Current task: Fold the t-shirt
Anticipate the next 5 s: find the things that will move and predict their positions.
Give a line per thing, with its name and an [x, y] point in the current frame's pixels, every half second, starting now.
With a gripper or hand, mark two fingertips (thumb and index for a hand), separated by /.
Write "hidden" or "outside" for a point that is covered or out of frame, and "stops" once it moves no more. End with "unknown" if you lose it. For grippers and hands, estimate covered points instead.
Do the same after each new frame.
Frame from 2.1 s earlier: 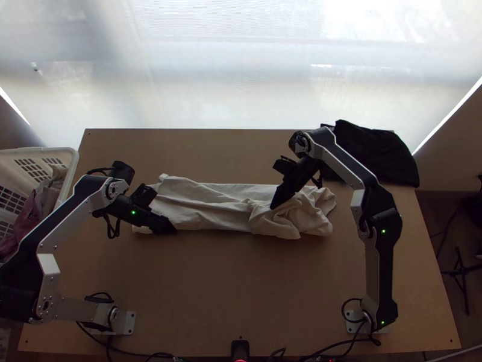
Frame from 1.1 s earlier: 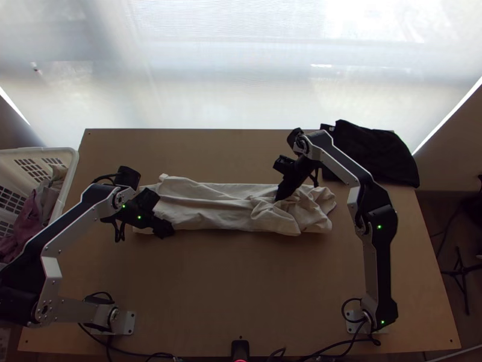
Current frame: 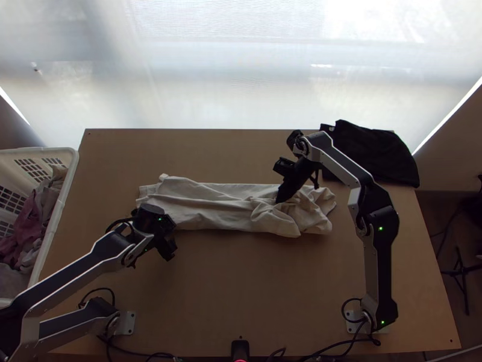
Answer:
cream t-shirt: [236, 207] [236, 207] [236, 207] [236, 207] [236, 207] [236, 208] [233, 210] [228, 214] [241, 210] [261, 207] [273, 208]
robot's left gripper: [158, 219]/[172, 240] [163, 215]/[176, 237] [164, 212]/[175, 234] [165, 205]/[174, 227] [169, 202]/[176, 224] [175, 214]/[176, 219] [167, 218]/[167, 218] [161, 219]/[161, 220] [193, 204]/[193, 205] [242, 202]/[241, 203] [285, 207]/[284, 207]
robot's right gripper: [276, 204]/[276, 204] [277, 205]/[277, 205] [276, 206]/[276, 206] [275, 207]/[275, 207] [275, 207]/[275, 207] [275, 209]/[275, 209] [276, 211]/[276, 211] [272, 214]/[272, 214] [268, 213]/[268, 213] [300, 188]/[300, 188] [337, 183]/[337, 183]

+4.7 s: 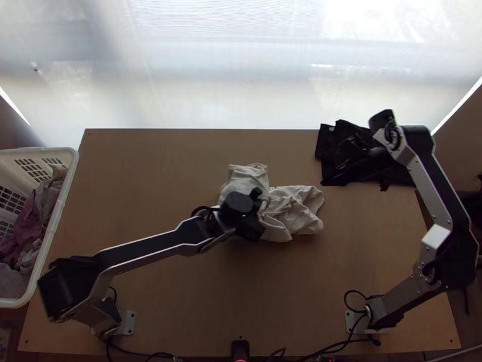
cream t-shirt: [269, 207] [276, 209] [281, 211] stops
robot's left gripper: [261, 204]/[260, 204] [296, 212]/[295, 212] [308, 215]/[291, 225] [306, 208]/[289, 228] [280, 206]/[269, 232] [247, 201]/[249, 208] [244, 214]/[244, 214] [241, 217]/[241, 217] [241, 219]/[241, 219] stops
robot's right gripper: [318, 184]/[318, 184] [343, 184]/[343, 184] [345, 188]/[345, 188] [341, 190]/[341, 190] [337, 192]/[337, 192] [311, 202]/[311, 202] [282, 209]/[282, 209] [257, 210]/[257, 210] [252, 209]/[252, 209] [284, 214]/[284, 214] [326, 219]/[326, 219]

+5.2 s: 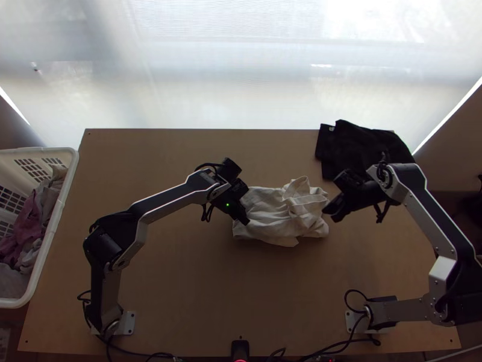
robot's left gripper: [243, 222]/[243, 222] [242, 222]/[242, 222] [240, 222]/[240, 222] [240, 222]/[240, 222] [241, 224]/[241, 224] [236, 200]/[249, 217] [197, 166]/[214, 184] [150, 164]/[171, 180] [128, 173]/[152, 187] [113, 176]/[139, 188] [107, 181]/[134, 193]
robot's right gripper: [321, 212]/[321, 212] [276, 212]/[276, 212] [278, 216]/[278, 216] [310, 220]/[310, 220] [352, 215]/[352, 215] [321, 226]/[333, 212] [292, 253]/[300, 224] [267, 254]/[274, 225] [250, 258]/[258, 231] [246, 254]/[251, 229] [250, 245]/[252, 222]

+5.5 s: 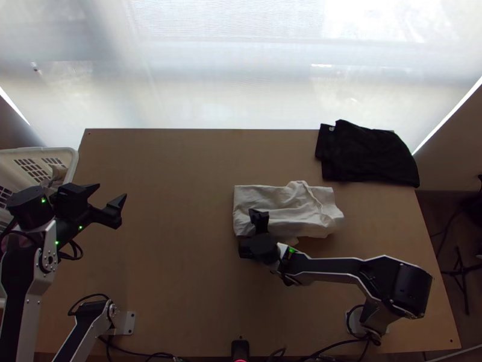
cream t-shirt: [286, 212] [286, 209] [288, 206] [295, 196] [285, 175] [282, 141] [292, 131] [304, 136] [326, 138] [347, 141] [362, 147]
human hand: outside outside outside outside outside outside [289, 360]/[288, 353] [313, 356]/[318, 344] [336, 359]/[342, 351] [354, 361]/[361, 356] outside
robot's left gripper: [101, 186]/[129, 197] [99, 188]/[127, 199] [101, 192]/[127, 204] [98, 196]/[125, 208] [92, 200]/[120, 210] [83, 203]/[113, 212] [80, 207]/[110, 216] [79, 208]/[109, 217] [80, 208]/[110, 216] [83, 206]/[112, 215] [89, 207]/[117, 217]
robot's right gripper: [251, 236]/[251, 214] [252, 228]/[252, 208] [256, 213]/[256, 212] [259, 194]/[259, 192] [257, 160]/[258, 158] [268, 108]/[270, 106] [287, 91]/[289, 89] [316, 89]/[318, 87] [351, 96]/[353, 95] [378, 104]/[381, 103] [401, 121]/[403, 121]

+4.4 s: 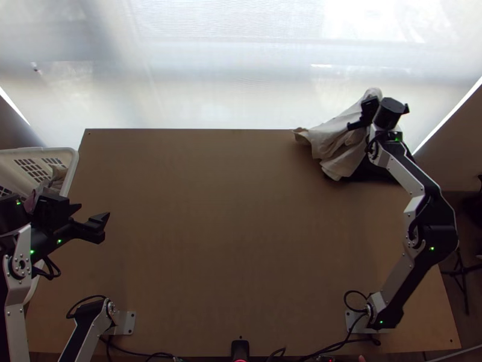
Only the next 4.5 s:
cream t-shirt: [343, 140] [359, 146] [369, 149] [374, 152] [380, 154] stops
robot's left gripper: [83, 206]/[112, 215] [88, 207]/[116, 216] [91, 208]/[119, 218] [92, 211]/[119, 221] [91, 212]/[119, 223] [81, 205]/[113, 214] [93, 202]/[125, 214] [127, 216]/[153, 233] [133, 225]/[157, 242] [133, 228]/[156, 245]
robot's right gripper: [373, 102]/[376, 101] [397, 116]/[400, 116] [413, 137]/[415, 137] [407, 155]/[432, 150] [438, 152]/[469, 150] [440, 131]/[479, 131] [387, 161]/[430, 161] [367, 204]/[406, 204] [353, 218]/[388, 215] [350, 221]/[384, 217]

